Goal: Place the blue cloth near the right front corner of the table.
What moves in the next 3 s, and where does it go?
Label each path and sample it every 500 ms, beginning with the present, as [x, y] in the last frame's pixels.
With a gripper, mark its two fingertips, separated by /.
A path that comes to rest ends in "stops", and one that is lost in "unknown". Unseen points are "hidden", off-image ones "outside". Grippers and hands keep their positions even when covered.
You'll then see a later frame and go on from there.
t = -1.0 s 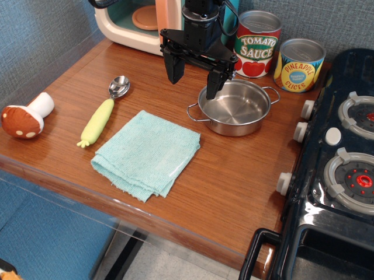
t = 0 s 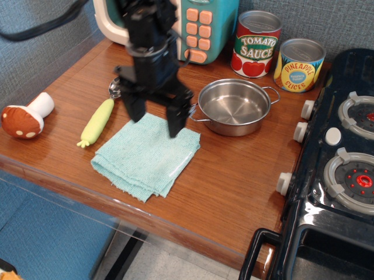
light blue folded cloth: [147, 155] [147, 155] [149, 155] [177, 168] [219, 189] [220, 196] [220, 197]
black robot gripper: [136, 121]/[174, 137] [124, 142]/[160, 158] [120, 154]/[156, 170] [147, 167]/[187, 184] [189, 188]/[231, 207] [180, 144]/[231, 160] [166, 117]/[221, 132]

